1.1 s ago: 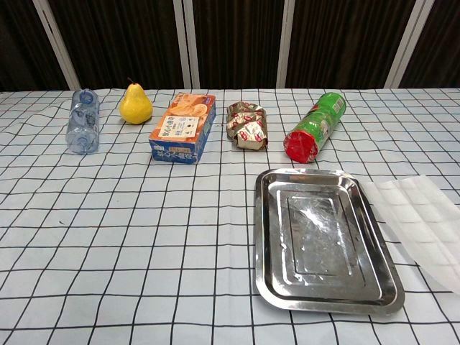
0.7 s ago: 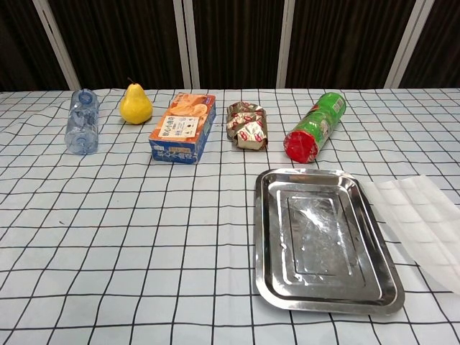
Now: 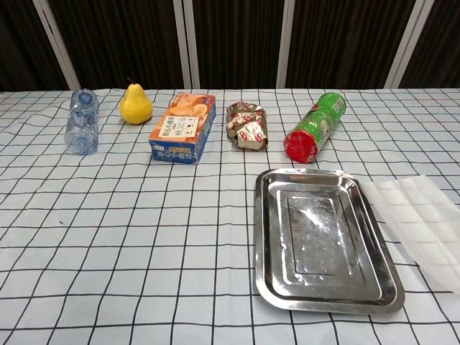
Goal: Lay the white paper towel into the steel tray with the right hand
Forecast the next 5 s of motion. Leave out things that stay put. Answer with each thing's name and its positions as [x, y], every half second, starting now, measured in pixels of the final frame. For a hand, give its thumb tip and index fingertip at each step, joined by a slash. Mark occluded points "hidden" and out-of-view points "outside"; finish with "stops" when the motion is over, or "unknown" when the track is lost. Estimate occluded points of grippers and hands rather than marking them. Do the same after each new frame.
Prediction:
white paper towel: [433, 229] [433, 229] [433, 229] [432, 227] [424, 222] [415, 213] [388, 192] [349, 188] [333, 218] [333, 241] [327, 245]
five-fingered robot hand: outside outside outside outside outside outside outside [427, 169]/[434, 163] [408, 232]/[414, 226] [408, 275]/[413, 269] [395, 287]/[400, 281]

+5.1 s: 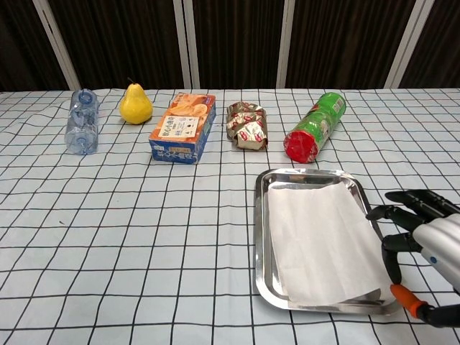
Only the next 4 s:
five-fingered robot hand: [392, 287]/[397, 282] [385, 295]/[382, 287] [382, 297]/[346, 238] [389, 300]/[347, 213] [404, 271]/[350, 234] [394, 278]/[344, 253] [385, 276]/[339, 254] [385, 267]/[340, 244] [383, 260]/[335, 234]

